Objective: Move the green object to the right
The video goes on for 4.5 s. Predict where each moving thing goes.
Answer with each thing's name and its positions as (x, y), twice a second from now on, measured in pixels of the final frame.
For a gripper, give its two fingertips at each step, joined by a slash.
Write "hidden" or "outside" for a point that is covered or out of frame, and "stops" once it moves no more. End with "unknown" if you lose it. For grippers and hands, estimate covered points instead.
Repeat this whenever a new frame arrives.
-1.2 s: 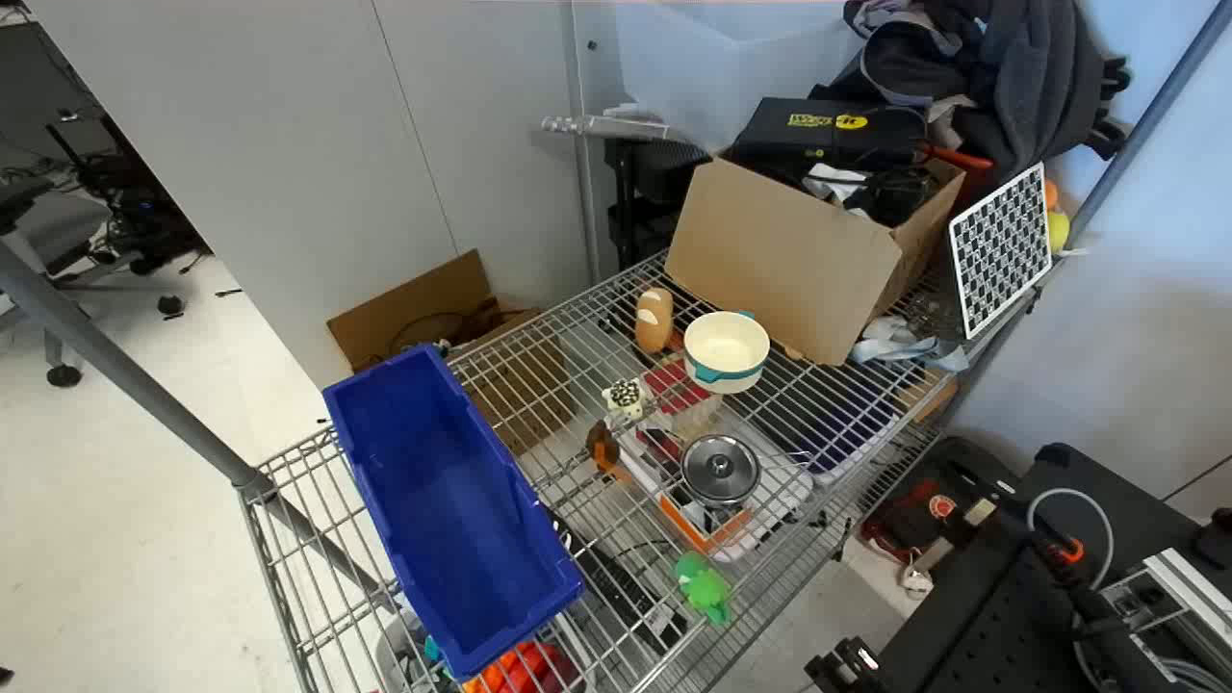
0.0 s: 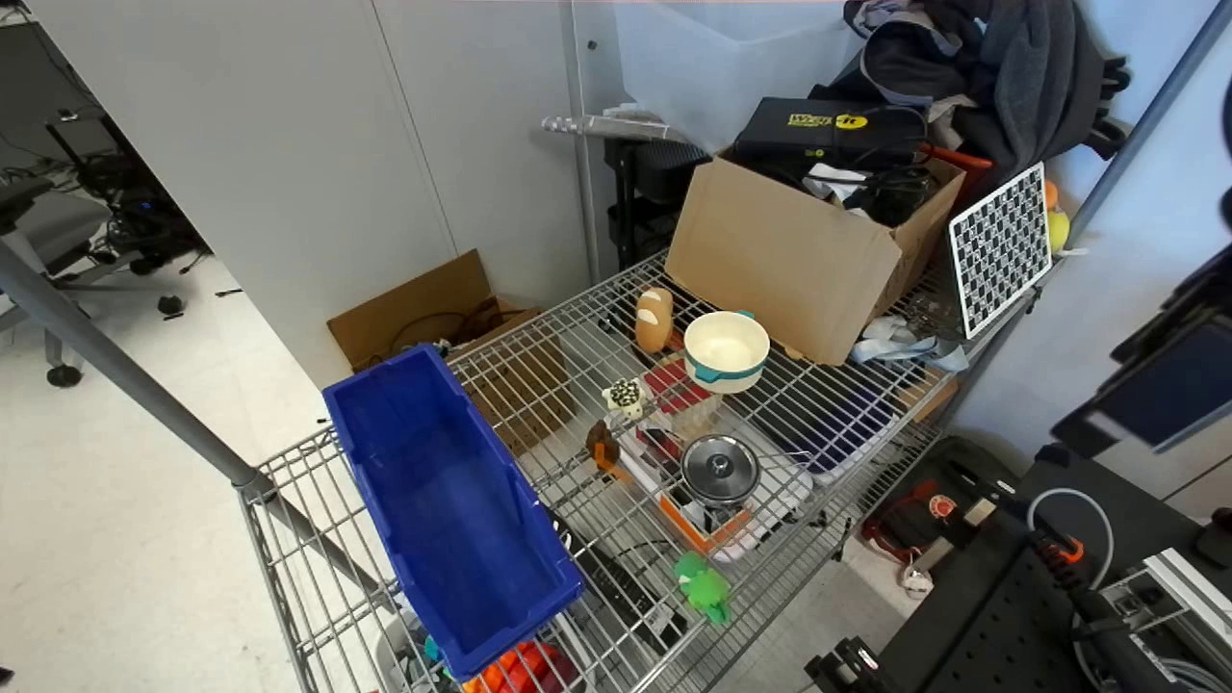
green plush toy: (703, 587) (703, 587) (703, 587) (703, 587) hidden hidden (728, 472) (760, 446) (804, 410) (834, 387)
gripper: (1134, 361)/(1080, 434) (916, 459)/(857, 526) (770, 517)/(711, 576) (728, 536)/(675, 589) (698, 561)/(668, 591) (685, 562)/(674, 572) (695, 495)/(683, 503) (780, 364)/(768, 368) (824, 353)/(813, 356) (832, 371)/(807, 378)

